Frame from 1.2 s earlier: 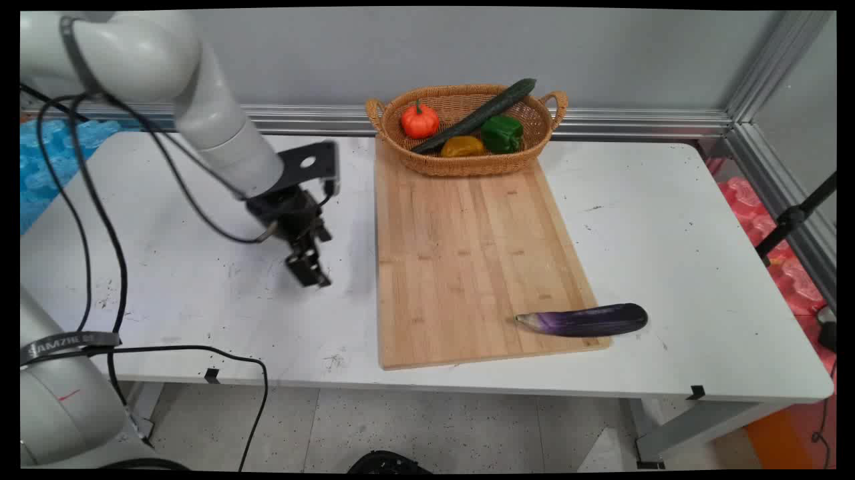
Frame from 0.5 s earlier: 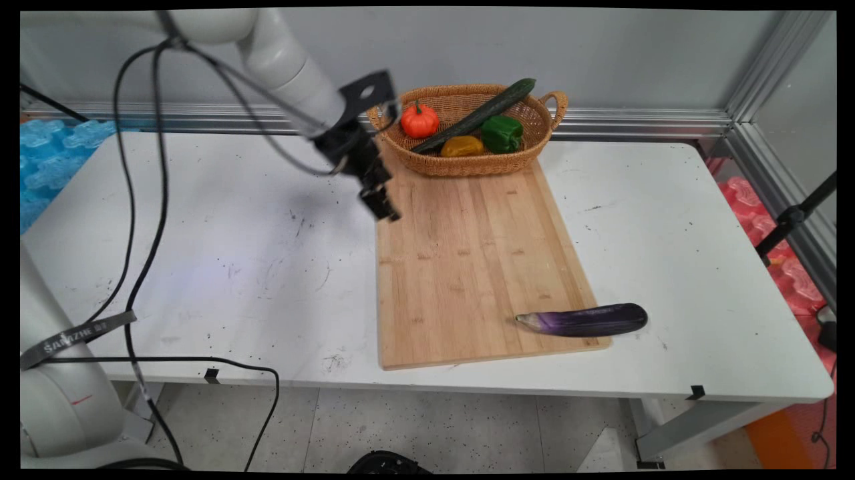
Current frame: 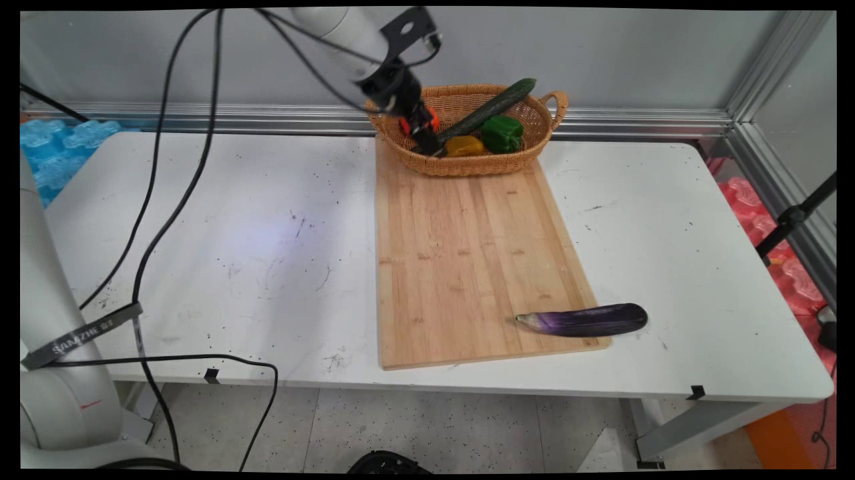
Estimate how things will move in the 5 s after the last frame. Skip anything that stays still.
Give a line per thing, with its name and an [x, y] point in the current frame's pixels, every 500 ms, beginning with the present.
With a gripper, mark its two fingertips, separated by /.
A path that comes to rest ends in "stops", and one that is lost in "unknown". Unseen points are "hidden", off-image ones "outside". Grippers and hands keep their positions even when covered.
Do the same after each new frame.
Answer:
dark green cucumber: [478, 116] [478, 116] [478, 116] [478, 116] [478, 116] [477, 115] [484, 107] [500, 91] [527, 80] [545, 101] [546, 150]
robot gripper: [440, 156]/[433, 123] [458, 139]/[450, 111] [476, 123]/[466, 99] [474, 130]/[465, 106] [473, 131]/[465, 113] [472, 131]/[467, 119] [482, 120]/[477, 108] [500, 104]/[495, 92] [527, 94]/[521, 81] [548, 114]/[541, 100] [549, 165]/[542, 149]

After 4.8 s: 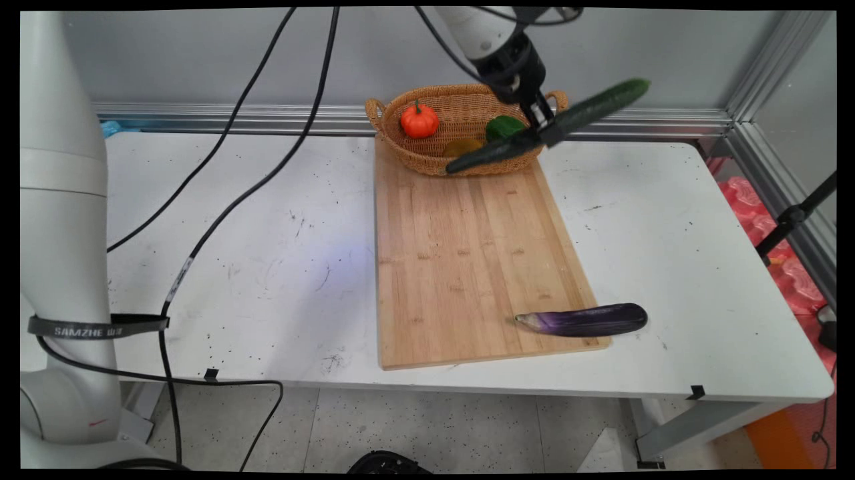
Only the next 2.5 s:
dark green cucumber: [550, 128] [540, 183] [529, 231] [518, 265] [512, 278] [518, 284]
robot gripper: [553, 143]/[546, 127] [542, 199]/[536, 182] [529, 249]/[525, 232] [518, 284]/[514, 266] [511, 298]/[508, 278] [516, 307]/[509, 276]

